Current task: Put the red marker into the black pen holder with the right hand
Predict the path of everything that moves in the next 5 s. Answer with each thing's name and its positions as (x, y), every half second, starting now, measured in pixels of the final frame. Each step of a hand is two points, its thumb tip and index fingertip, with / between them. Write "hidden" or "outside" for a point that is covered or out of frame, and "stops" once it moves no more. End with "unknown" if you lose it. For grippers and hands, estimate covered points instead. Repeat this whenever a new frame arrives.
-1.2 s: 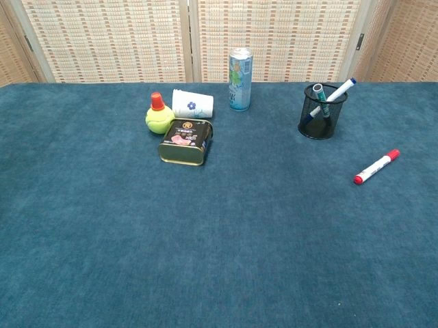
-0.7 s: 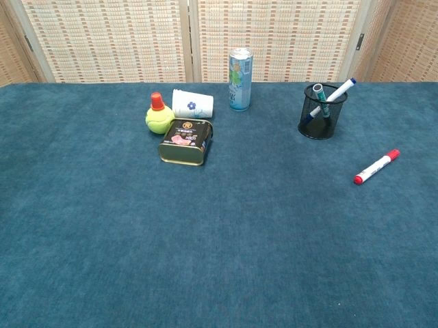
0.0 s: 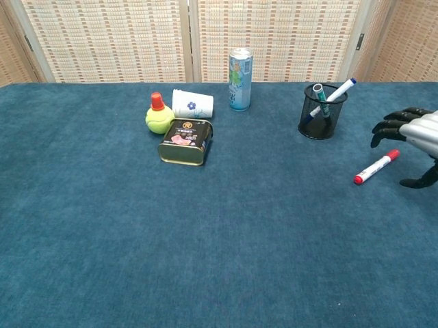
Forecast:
red marker: (376, 167) (376, 167) (386, 172) (388, 169) (367, 136) (353, 83) (336, 68) (317, 63) (321, 71) (329, 90) (326, 99)
right robot hand: (401, 182)/(373, 146) (386, 180)/(371, 160) (386, 178)/(386, 168) (384, 175)/(388, 164) (364, 145)/(368, 133) (348, 91)/(357, 79) (330, 74)/(339, 64) (311, 67)/(319, 59) (315, 75)/(323, 68) (323, 91)/(329, 78) (334, 91)/(325, 58)

